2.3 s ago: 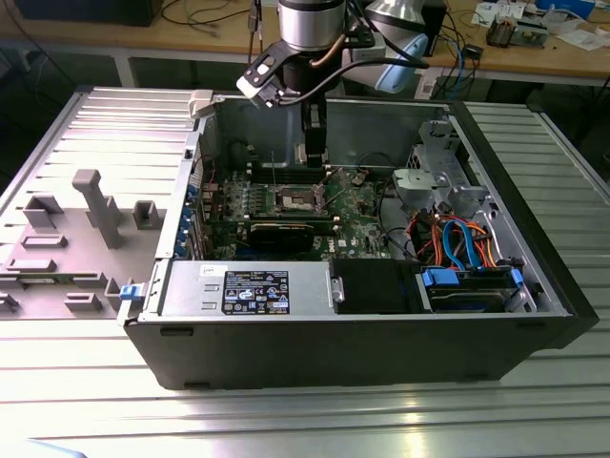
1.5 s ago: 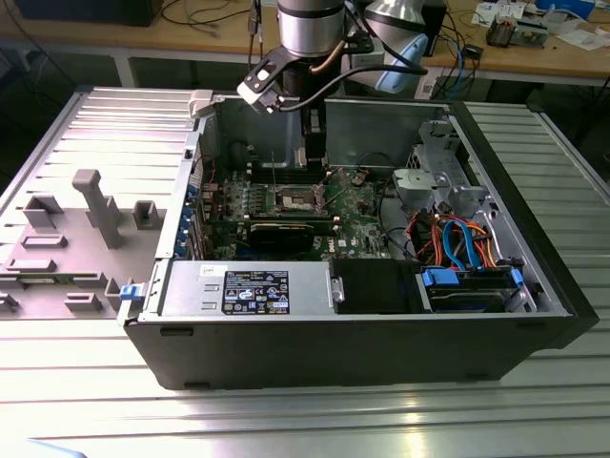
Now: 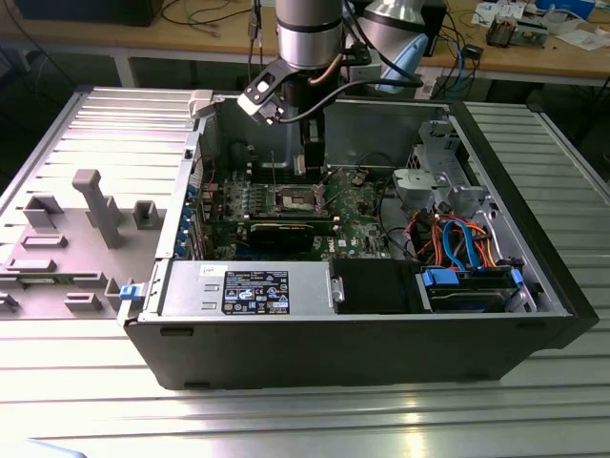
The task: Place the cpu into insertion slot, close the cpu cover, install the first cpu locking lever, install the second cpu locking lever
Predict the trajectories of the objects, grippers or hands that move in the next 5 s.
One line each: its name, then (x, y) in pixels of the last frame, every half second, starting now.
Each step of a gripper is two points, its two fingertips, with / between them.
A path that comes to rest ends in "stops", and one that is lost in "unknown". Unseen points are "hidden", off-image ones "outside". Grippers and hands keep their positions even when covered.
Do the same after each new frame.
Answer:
square silver CPU: (311, 166) (311, 168) (311, 169) (310, 170) (308, 172) (305, 174) (302, 177) (300, 179) stops
gripper: (312, 177)/(310, 158) (312, 179)/(310, 161) (312, 179)/(310, 161) (312, 180)/(310, 162) (310, 183)/(308, 164) (307, 185)/(305, 167) (304, 188)/(303, 169) (301, 192)/(300, 174) stops

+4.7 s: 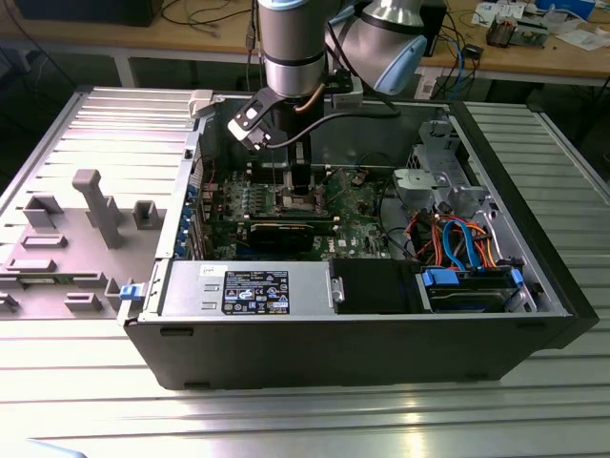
square silver CPU: (299, 181) (299, 185) (298, 188) (298, 191) (298, 193) stops
gripper: (301, 193)/(300, 174) (301, 194)/(299, 176) (300, 199)/(299, 181) (300, 203)/(299, 185) (299, 206)/(298, 188) stops

